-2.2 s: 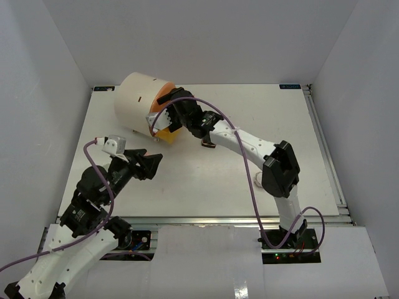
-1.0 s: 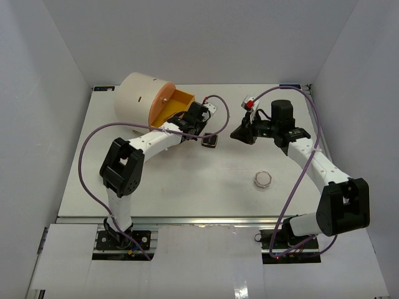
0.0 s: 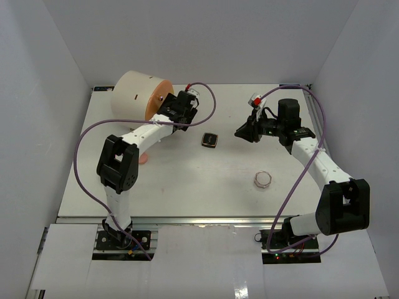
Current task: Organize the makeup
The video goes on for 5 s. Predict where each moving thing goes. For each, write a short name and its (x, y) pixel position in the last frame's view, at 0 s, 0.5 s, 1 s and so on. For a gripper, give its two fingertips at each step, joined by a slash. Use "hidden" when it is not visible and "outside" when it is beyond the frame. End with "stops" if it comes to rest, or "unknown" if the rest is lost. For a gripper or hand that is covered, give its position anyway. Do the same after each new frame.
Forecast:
robot's left gripper: (162, 112)/(178, 122) (179, 118)/(181, 118) (168, 126)/(176, 125) (165, 118)/(172, 115) (164, 122)/(171, 119) (164, 119)/(168, 118) (164, 121)/(167, 120) (176, 131)/(178, 130) (179, 132)/(186, 130) (178, 121)/(178, 121) (167, 124)/(167, 124)

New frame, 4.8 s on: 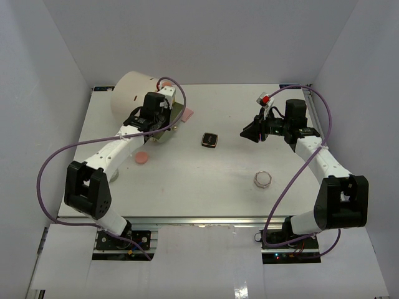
clear round powder jar: (262, 179) (262, 179) (262, 179) (262, 179) (262, 179) (262, 179) (262, 179) (262, 179) (262, 179) (266, 178) (262, 168)
robot's left gripper: (167, 122)/(167, 122) (166, 126)/(166, 126) (161, 126)/(166, 128) (157, 126)/(169, 130) (161, 122)/(171, 126) (160, 117)/(174, 120) (136, 142)/(157, 145) (135, 147)/(156, 149) stops
robot's right gripper: (240, 134)/(243, 129) (240, 134)/(243, 129) (240, 134)/(243, 129) (240, 134)/(244, 129) (240, 134)/(244, 129) (237, 142)/(244, 131) (241, 162)/(251, 148) (254, 179)/(266, 166) (259, 187)/(271, 174) (261, 188)/(274, 175) (267, 178)/(271, 173)

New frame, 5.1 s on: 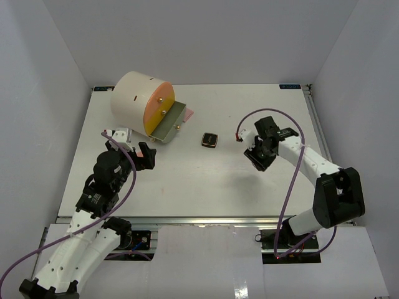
clear round powder jar: (259, 163) (196, 105) (179, 100) hidden hidden hidden hidden hidden hidden hidden hidden
robot's left gripper: (134, 147)/(155, 149) (129, 149)/(150, 149) (126, 151)/(148, 150) (125, 152)/(147, 150) (123, 151)/(144, 150) (121, 151)/(143, 149) (133, 156)/(152, 152) (115, 170)/(129, 155) (103, 185)/(115, 169) (102, 178)/(115, 163) (104, 174)/(111, 164)
robot's right gripper: (258, 169)/(261, 164) (191, 108)/(193, 103) (172, 107)/(175, 103) (180, 128)/(178, 122) (168, 127)/(163, 122) (172, 130)/(159, 118) (184, 131)/(178, 110) (207, 162)/(207, 145) (207, 159)/(208, 141) (209, 158)/(209, 140) (211, 157)/(211, 140)

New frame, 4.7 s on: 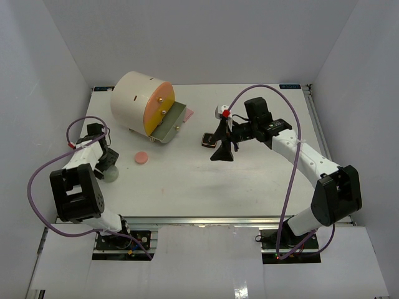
robot's left gripper: (102, 178)/(113, 164) (105, 172)/(111, 165) (104, 174)/(115, 159) (103, 175)/(114, 161) (103, 177)/(114, 162) (103, 185)/(115, 171) (105, 188)/(117, 174) (103, 184)/(114, 172) (112, 176)/(125, 164) (142, 159)/(157, 153) (161, 141)/(179, 140)
robot's right gripper: (210, 158)/(210, 141) (212, 156)/(212, 139) (212, 157)/(212, 140) (213, 156)/(213, 139) (215, 155)/(215, 138) (215, 155)/(215, 138) (216, 153)/(217, 137) (218, 152)/(218, 135) (218, 153)/(219, 136) (219, 153)/(219, 136) (221, 151)/(222, 134)

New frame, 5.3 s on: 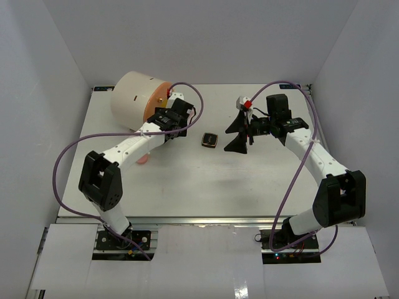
robot's left gripper: (159, 128)/(176, 130) (155, 125)/(170, 129) (154, 124)/(168, 128) (151, 122)/(167, 127) (151, 122)/(167, 127) (157, 111)/(175, 116) (169, 131)/(169, 131) (164, 142)/(164, 142) (160, 135)/(168, 136) (164, 134)/(171, 134) (155, 140)/(165, 139)

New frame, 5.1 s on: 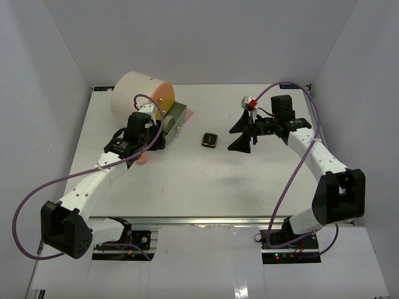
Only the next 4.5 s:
robot's left gripper: (155, 141)/(165, 141) (167, 134)/(174, 134) (172, 127)/(174, 127) (171, 123)/(178, 124) (175, 129)/(176, 130) (179, 131)/(180, 131) (179, 131)/(184, 132) (178, 114)/(185, 115) (170, 116)/(177, 117) (170, 120)/(177, 122)

